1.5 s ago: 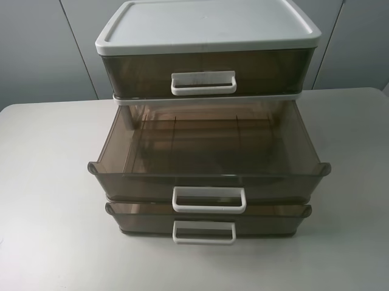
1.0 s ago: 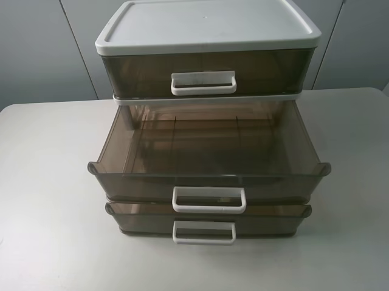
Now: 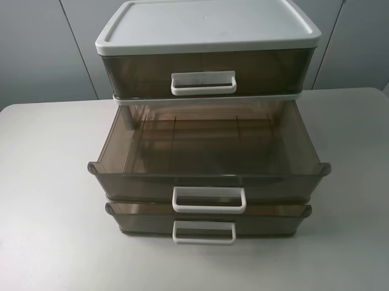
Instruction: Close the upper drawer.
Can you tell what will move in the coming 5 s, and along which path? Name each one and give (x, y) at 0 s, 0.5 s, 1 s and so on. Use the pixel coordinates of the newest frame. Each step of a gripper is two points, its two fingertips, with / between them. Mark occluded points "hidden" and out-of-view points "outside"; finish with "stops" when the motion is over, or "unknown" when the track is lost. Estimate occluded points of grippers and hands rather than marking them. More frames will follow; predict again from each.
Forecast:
translucent brown drawer with white handle: (208, 149) (208, 149) (208, 149) (208, 149) (208, 149) (208, 149) (208, 149) (210, 145) (212, 136) (212, 131) (210, 123)
black robot gripper: outside outside (346, 0)/(297, 79) (280, 83)/(246, 171) (213, 170)/(198, 262) (214, 181)/(203, 260) (216, 192)/(209, 258) (221, 190)/(216, 253) (217, 179)/(210, 241) (216, 173)/(210, 235) (212, 159)/(205, 220)

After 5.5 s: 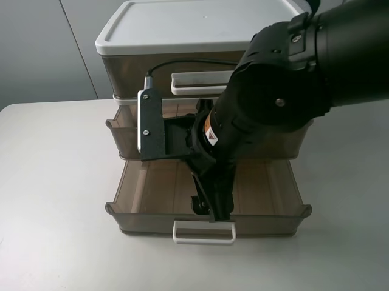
translucent brown drawer with white handle: (208, 115) (208, 109) (207, 103) stops
black robot gripper: (207, 144)/(200, 203) (206, 136)/(202, 195) (207, 129)/(209, 187) (207, 126)/(207, 184) (209, 127)/(203, 184) (210, 123)/(193, 176) (210, 117)/(186, 170) (207, 126)/(178, 180) (205, 129)/(176, 184) (205, 128)/(176, 182) (204, 126)/(176, 178)

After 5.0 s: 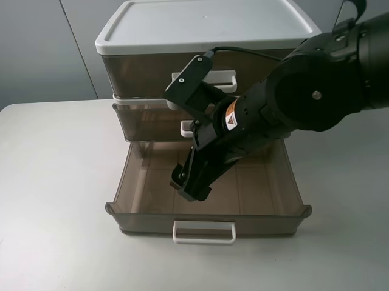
black robot gripper: (204, 126)/(176, 178) (205, 124)/(177, 175) (202, 123)/(173, 174) (201, 122)/(170, 173) (219, 114)/(187, 168) (264, 94)/(228, 155) (291, 81)/(252, 148) outside outside outside outside

